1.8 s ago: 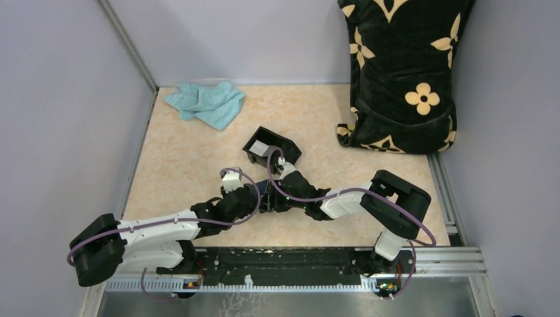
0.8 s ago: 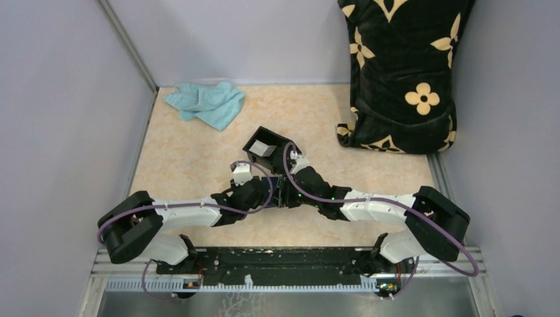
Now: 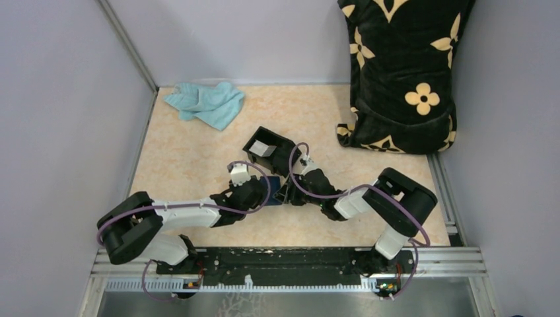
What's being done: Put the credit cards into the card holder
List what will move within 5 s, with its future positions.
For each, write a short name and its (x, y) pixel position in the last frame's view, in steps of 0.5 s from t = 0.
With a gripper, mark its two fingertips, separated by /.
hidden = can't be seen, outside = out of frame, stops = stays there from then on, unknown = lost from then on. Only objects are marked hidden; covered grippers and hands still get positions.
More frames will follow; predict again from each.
dark blue card holder: (271, 191) (271, 189) (271, 190) (272, 193) (273, 196) (274, 197) (277, 197) (283, 198) (288, 199) (290, 197) (289, 194)
robot's left gripper: (250, 195)/(260, 193) (252, 193)/(260, 191) (252, 192)/(260, 190) (247, 197)/(258, 195) (253, 194)/(262, 192) (255, 201)/(263, 199) (257, 197)/(266, 195) (256, 197)/(266, 194) (256, 202)/(266, 199) (261, 212)/(269, 211) (261, 212)/(269, 211)
robot's right gripper: (273, 196)/(281, 197) (272, 195)/(278, 196) (274, 196)/(274, 197) (276, 200)/(277, 200) (280, 203)/(280, 203) (280, 204)/(281, 204) (283, 203)/(284, 203) (291, 203)/(291, 203) (298, 205)/(298, 205) (297, 202)/(297, 202) (291, 200)/(298, 200)

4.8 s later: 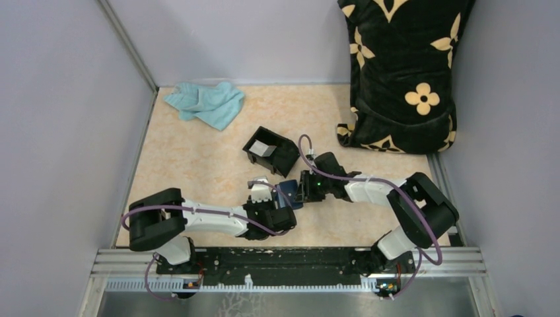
robot's left gripper: (261, 212)/(269, 211) (261, 212)/(268, 210) (260, 211)/(268, 209) (260, 210)/(268, 208) (262, 208)/(269, 205) (261, 207)/(272, 203) (260, 199)/(272, 193) (261, 197)/(270, 192) (263, 202)/(273, 198) (264, 205)/(274, 201) (270, 208)/(279, 206)
robot's right gripper: (293, 200)/(299, 200) (294, 200)/(303, 200) (302, 193)/(306, 193) (299, 192)/(304, 192) (294, 194)/(300, 193) (291, 193)/(297, 193) (291, 192)/(296, 191) (289, 190)/(295, 190) stops

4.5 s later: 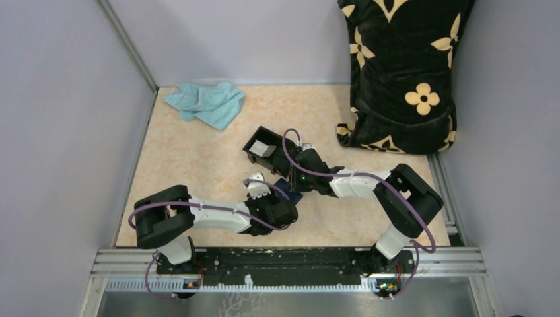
dark blue card holder: (286, 194) (287, 196) (288, 197) (291, 211) (290, 221) (281, 221) (277, 220) (278, 220) (272, 219) (266, 219) (266, 219)
robot's left gripper: (265, 205)/(274, 201) (272, 209)/(280, 207) (274, 210)/(279, 209) (280, 224)/(283, 224) (275, 233)/(280, 232) (265, 228)/(268, 227) (260, 225)/(263, 224) (262, 224)/(265, 224) (262, 228)/(265, 228) (262, 228)/(271, 228) (240, 225)/(252, 224)
robot's right gripper: (288, 187)/(294, 187) (288, 187)/(294, 186) (288, 187)/(294, 186) (287, 186)/(293, 186) (296, 193)/(302, 192) (306, 204)/(308, 204) (288, 218)/(288, 218) (275, 222)/(275, 222) (269, 221)/(269, 221) stops

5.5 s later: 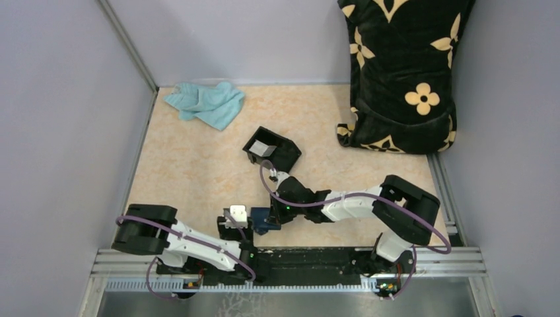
dark blue card holder: (266, 219) (273, 219) (278, 218) (279, 219) (276, 217) (274, 213) (273, 206) (273, 200) stops
black plastic bin: (272, 151) (272, 151) (272, 151) (272, 151) (272, 151) (272, 151) (272, 151) (272, 150) (274, 140) (276, 130) (277, 130)
stack of light grey cards: (262, 149) (262, 149) (262, 149) (262, 149) (262, 149) (262, 149) (262, 149) (262, 148) (264, 140) (266, 132) hidden
robot's left gripper: (230, 217)/(245, 216) (229, 211)/(245, 208) (257, 203)/(272, 203) (264, 196)/(274, 197) (265, 204)/(270, 204) (259, 207)/(263, 207) (258, 207)/(262, 206) (256, 208)/(261, 207) (255, 207)/(260, 206) (258, 204)/(265, 202) (244, 208)/(256, 205)
robot's right gripper: (268, 220)/(268, 220) (276, 219)/(281, 217) (285, 220)/(292, 217) (293, 228)/(295, 227) (285, 225)/(286, 224) (282, 216)/(283, 216) (279, 196)/(280, 196) (276, 187)/(277, 187) (263, 172)/(264, 172) (268, 155)/(269, 154) (254, 161)/(273, 150)

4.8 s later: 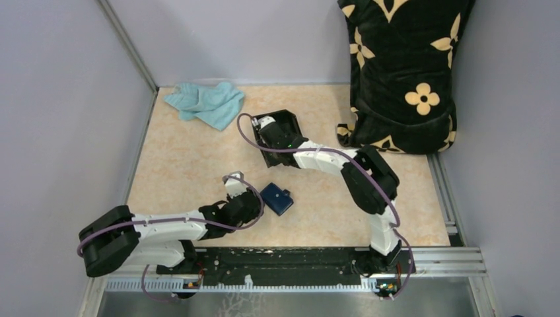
robot's left gripper: (253, 205)/(263, 203) (241, 207)/(254, 204) (249, 205)/(262, 202) (255, 202)/(269, 199) (256, 202)/(269, 197) (258, 200)/(271, 195) (260, 199)/(272, 194) (260, 199)/(272, 193) (258, 201)/(270, 195) stops
robot's right gripper: (267, 160)/(273, 157) (264, 154)/(282, 148) (279, 187)/(295, 177) (286, 196)/(299, 187) (285, 199)/(297, 190) (284, 197)/(294, 188) (282, 194)/(289, 188) stops

